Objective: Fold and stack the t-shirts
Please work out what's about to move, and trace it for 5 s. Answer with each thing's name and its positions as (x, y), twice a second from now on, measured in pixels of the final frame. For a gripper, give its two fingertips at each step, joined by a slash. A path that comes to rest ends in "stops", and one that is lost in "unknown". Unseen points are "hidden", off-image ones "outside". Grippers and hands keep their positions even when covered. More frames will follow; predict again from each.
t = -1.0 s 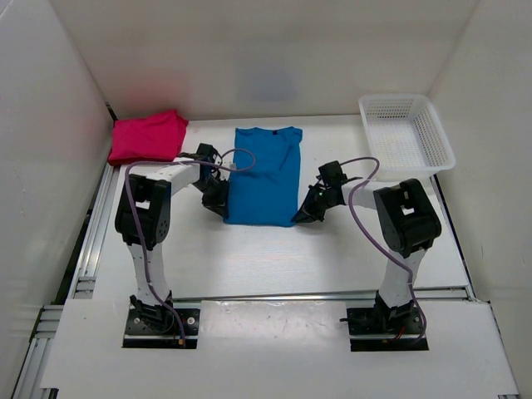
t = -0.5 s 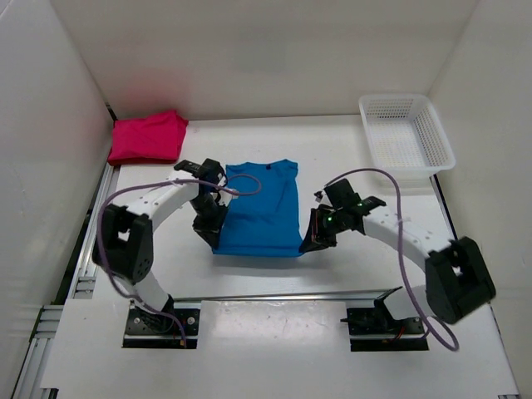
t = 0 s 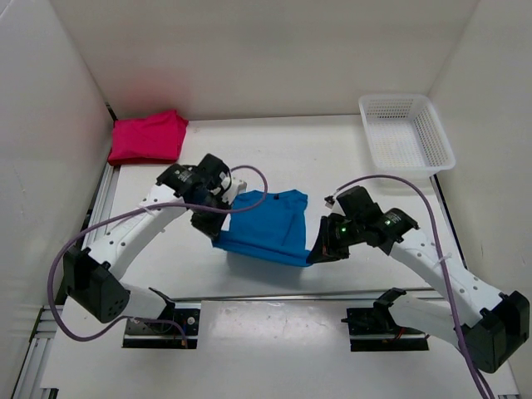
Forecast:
blue t-shirt: (266, 229) (265, 223) (265, 219) (264, 213) (261, 210) (260, 209) stops
robot's left gripper: (216, 239)/(216, 239) (219, 213)/(219, 213) (228, 200)/(228, 200) (233, 190)/(233, 190) (205, 171)/(223, 175) (197, 163)/(217, 168) (187, 177)/(208, 181) (230, 170)/(243, 174) (227, 184)/(239, 187) (220, 174)/(238, 178) (203, 182)/(225, 185)
robot's right gripper: (308, 260)/(308, 260) (307, 226)/(307, 226) (308, 213)/(308, 213) (305, 200)/(306, 201) (309, 175)/(310, 175) (260, 198)/(260, 198) (263, 176)/(263, 176) (287, 166)/(287, 166) (280, 191)/(280, 191) (287, 175)/(287, 175) (297, 170)/(303, 174)

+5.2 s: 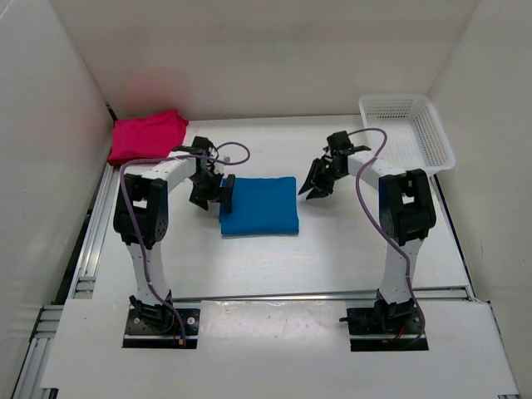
blue t-shirt: (258, 206) (265, 208) (258, 201) (218, 164) (195, 136) (166, 129) (154, 127) stops
robot's left gripper: (208, 209)/(230, 210) (227, 218)/(239, 215) (228, 208)/(228, 208) (183, 158)/(183, 158) (169, 125)/(169, 125) (136, 122)/(136, 122) (122, 123)/(122, 123) (91, 133)/(108, 126) (115, 138)/(142, 132) (124, 241)/(153, 235) (127, 261)/(157, 256)
robot's right gripper: (299, 193)/(306, 198) (296, 210)/(302, 214) (299, 208)/(306, 212) (309, 200)/(316, 204) (311, 201)/(318, 205) (313, 204)/(320, 208) (313, 204)/(321, 208) (313, 204)/(321, 208) (319, 200)/(332, 205) (336, 232)/(356, 239) (341, 256)/(365, 268)

